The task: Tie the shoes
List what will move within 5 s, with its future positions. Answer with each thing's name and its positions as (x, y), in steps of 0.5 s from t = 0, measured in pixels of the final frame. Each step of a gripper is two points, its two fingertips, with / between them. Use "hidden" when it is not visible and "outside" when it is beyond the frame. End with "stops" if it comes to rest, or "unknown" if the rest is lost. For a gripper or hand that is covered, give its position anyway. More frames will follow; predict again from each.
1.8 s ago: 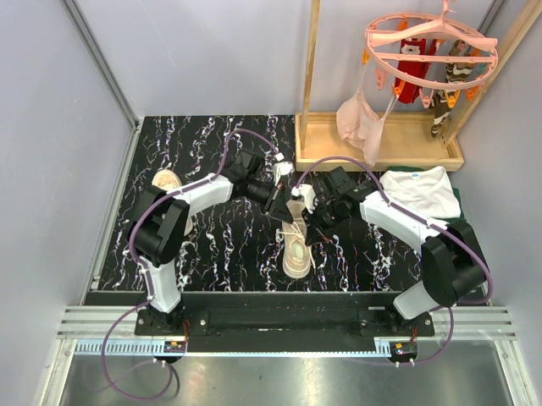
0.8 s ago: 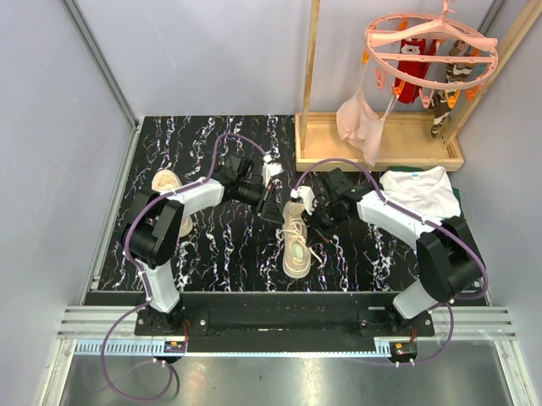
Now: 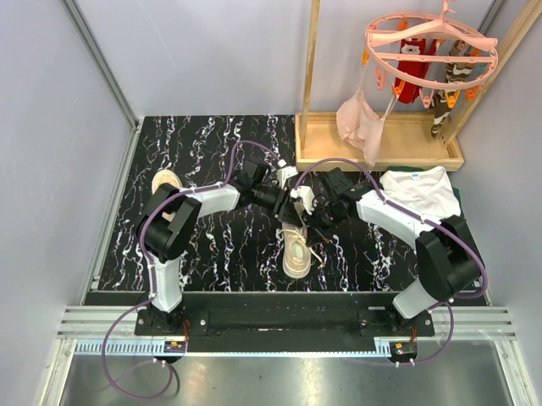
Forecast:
robot's left gripper: (299, 223)/(302, 225) (303, 224)/(307, 224) (303, 228)/(306, 227) (303, 226)/(303, 226) (292, 224)/(292, 224) (288, 222)/(288, 222) (288, 221)/(288, 221) (290, 217)/(290, 217) stops
robot's right gripper: (308, 245)/(308, 245) (308, 245)/(308, 245) (308, 245)/(308, 245) (309, 243)/(309, 243) (311, 245)/(311, 245) (313, 245)/(313, 245) (313, 244)/(313, 244) (307, 243)/(313, 235) (294, 235)/(298, 230) (296, 243)/(299, 237) (299, 243)/(302, 240)

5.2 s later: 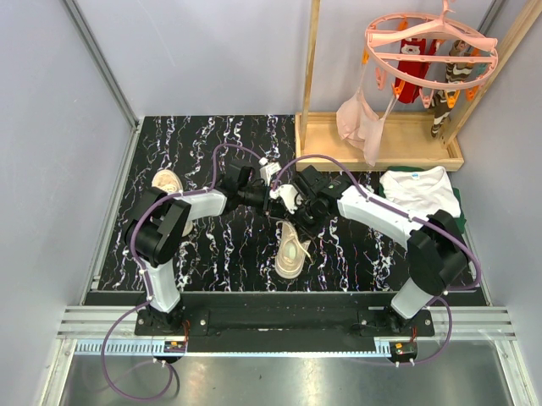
robot's left gripper: (290, 218)/(290, 218) (290, 218)/(290, 218) (287, 219)/(287, 219) (286, 218)/(286, 218) (287, 216)/(287, 216) (288, 214)/(288, 214) (288, 214)/(288, 214) (288, 214)/(288, 214) (284, 215)/(284, 215) (278, 219)/(278, 219) (280, 226)/(280, 226)
robot's right gripper: (302, 242)/(302, 242) (306, 244)/(306, 244) (309, 248)/(309, 248) (312, 251)/(312, 251) (304, 244)/(312, 232) (299, 244)/(304, 237) (294, 239)/(302, 228) (296, 245)/(303, 237) (306, 249)/(306, 249) (310, 238)/(310, 238) (307, 235)/(307, 235)

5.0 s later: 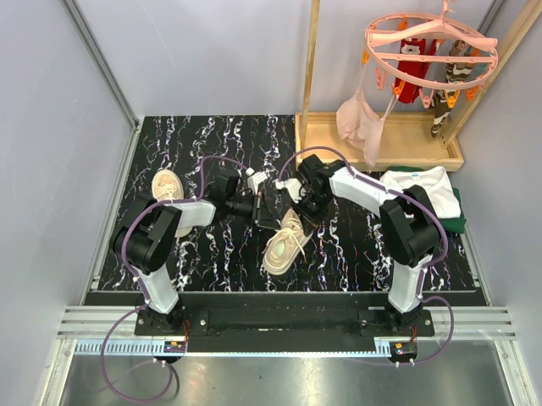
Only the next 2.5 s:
robot's left gripper: (281, 227)/(281, 227) (285, 227)/(285, 227) (286, 224)/(286, 224) (292, 225)/(292, 225) (278, 220)/(284, 221) (218, 166)/(237, 173)
robot's right gripper: (307, 235)/(307, 235) (314, 234)/(314, 234) (316, 232)/(316, 232) (320, 230)/(320, 230) (316, 237)/(329, 220) (349, 201)/(373, 189)

